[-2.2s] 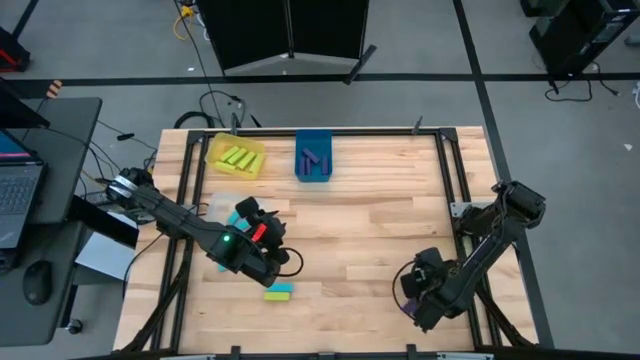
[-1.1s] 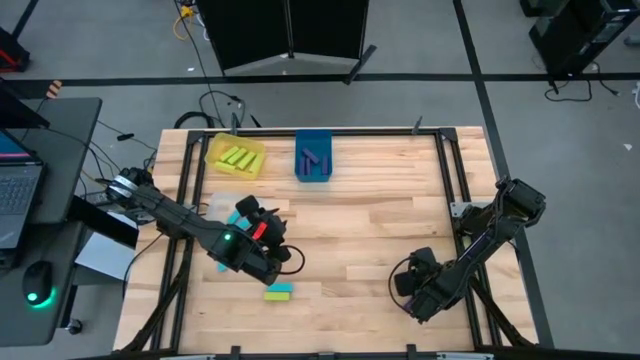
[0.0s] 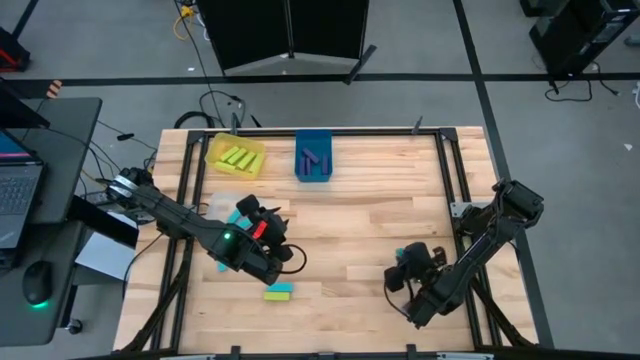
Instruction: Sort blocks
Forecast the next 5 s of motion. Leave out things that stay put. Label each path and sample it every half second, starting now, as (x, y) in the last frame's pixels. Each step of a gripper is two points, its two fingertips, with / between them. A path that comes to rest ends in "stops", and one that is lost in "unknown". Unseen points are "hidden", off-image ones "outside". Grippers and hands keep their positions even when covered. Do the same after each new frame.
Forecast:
teal block: (404, 259) (355, 244) (300, 219) (258, 213) (243, 218) stops
robot's left gripper: (281, 207)/(288, 219) (289, 197)/(296, 210) (246, 158)/(255, 173) (234, 155)/(242, 170) (234, 155)/(242, 170) (235, 157)/(243, 172) (248, 182)/(254, 196) (249, 227)/(256, 236) (232, 254)/(243, 260) (215, 266)/(229, 269) (209, 260)/(226, 261)
robot's right gripper: (399, 258)/(406, 255) (351, 244)/(357, 239) (296, 223)/(299, 215) (253, 214)/(255, 206) (232, 218)/(234, 209) (241, 211)/(244, 194) (323, 196)/(329, 181) (351, 204)/(357, 189) (360, 212)/(365, 195) (381, 205)/(386, 187) (381, 209)/(385, 191)

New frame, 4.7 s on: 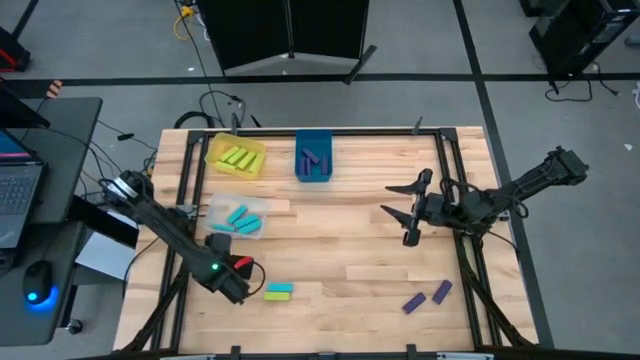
teal block: hidden hidden hidden hidden hidden (241, 246) (242, 216) hidden hidden hidden (227, 213)
robot's left gripper: (216, 261)/(231, 263) (210, 261)/(228, 262) (216, 261)/(231, 263) (221, 262)/(227, 264) (225, 269)/(232, 270) (241, 246)/(248, 249) (238, 214)/(245, 216) (237, 208)/(247, 211) (240, 197)/(256, 204) (267, 182)/(281, 192) (297, 173)/(308, 186)
robot's right gripper: (381, 206)/(385, 188) (381, 209)/(384, 191) (381, 209)/(385, 191) (381, 208)/(385, 191) (381, 207)/(385, 191) (382, 206)/(386, 189) (383, 206)/(386, 189) (383, 205)/(386, 189) (377, 214)/(380, 198) (371, 259)/(370, 242) (400, 305)/(397, 289)

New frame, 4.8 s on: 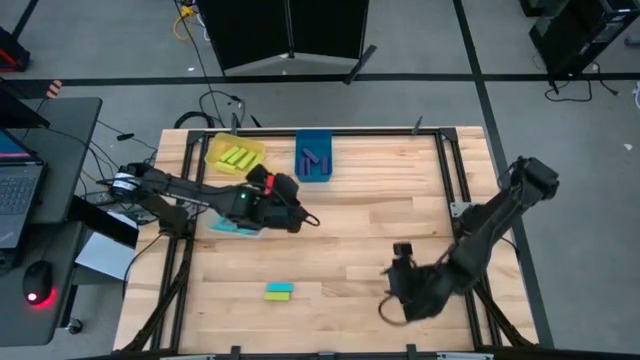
robot's left gripper: (285, 175)/(296, 188) (303, 172)/(313, 186) stops
robot's right gripper: (385, 291)/(382, 274) (417, 314)/(414, 298) (420, 314)/(416, 298) (420, 310)/(416, 295) (422, 304)/(422, 289) (433, 306)/(445, 299) (424, 300)/(441, 290) (449, 301)/(444, 280) (451, 302)/(441, 284) (451, 299)/(443, 287) (448, 297)/(444, 290)

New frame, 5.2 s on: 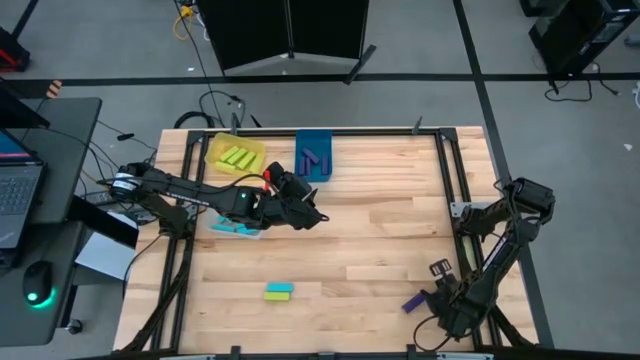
purple block: hidden hidden (371, 237) (353, 212) (330, 181) (311, 156) (305, 157) stops
robot's left gripper: (306, 174)/(317, 188) (307, 175)/(318, 189) (291, 164)/(302, 181) (256, 155)/(268, 172) (248, 155)/(261, 172) (250, 161)/(263, 177) (255, 165)/(267, 182) (281, 187)/(290, 204) (310, 206)/(317, 222) (363, 231)/(365, 248) (393, 253)/(393, 269)
robot's right gripper: (448, 297)/(445, 290) (443, 288)/(440, 280) (389, 254)/(389, 246) (335, 184)/(337, 176) (316, 149)/(318, 143) (304, 147)/(309, 138) (329, 126)/(335, 114) (376, 151)/(381, 138) (389, 177)/(392, 162) (398, 175)/(403, 160) (399, 176)/(404, 161)

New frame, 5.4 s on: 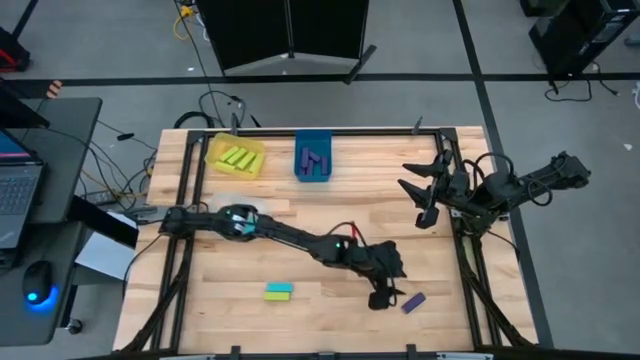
purple block: (413, 303) (413, 303) (413, 303) (413, 303) (413, 303) (414, 302) (417, 298) (419, 295) (419, 293) (421, 290) (421, 272)
robot's left gripper: (406, 277)/(405, 294) (410, 288)/(410, 306) (412, 293)/(413, 315) (409, 296)/(410, 319) (407, 296)/(409, 318) (408, 292)/(410, 313) (408, 292)/(410, 306) (409, 291)/(410, 300) (410, 291)/(411, 299) (412, 289)/(413, 297) (412, 281)/(413, 289)
robot's right gripper: (399, 180)/(403, 165) (396, 189)/(400, 173) (394, 196)/(398, 180) (395, 197)/(398, 181) (395, 197)/(398, 181) (395, 195)/(399, 179) (395, 195)/(399, 179) (395, 195)/(399, 179) (395, 195)/(399, 179) (395, 194)/(399, 178) (397, 190)/(402, 175)

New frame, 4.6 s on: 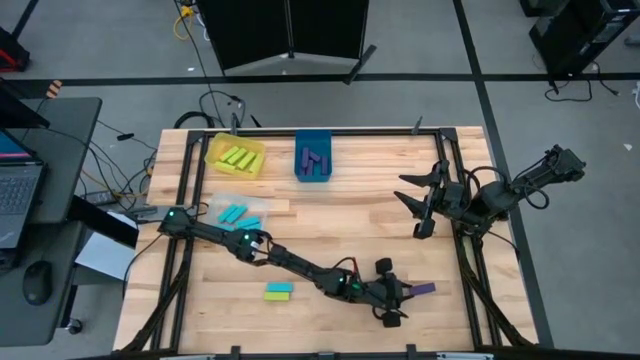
purple block: (422, 289) (421, 268) (420, 247) (419, 226) (397, 202) (374, 177) (352, 153) (324, 148) (318, 152) hidden hidden
robot's left gripper: (412, 288)/(414, 296) (412, 279)/(414, 287) (413, 258)/(415, 266) (409, 228)/(413, 234) (397, 197)/(402, 203) (376, 172)/(381, 177) (348, 158)/(353, 162) (320, 152)/(324, 156) (316, 151)/(319, 156) (310, 152)/(315, 160) (315, 156)/(322, 167)
robot's right gripper: (395, 193)/(399, 177) (398, 190)/(403, 174) (405, 189)/(411, 174) (415, 187)/(420, 171) (422, 185)/(428, 169) (425, 188)/(430, 172) (429, 192)/(434, 174) (430, 191)/(434, 174) (432, 188)/(436, 171) stops

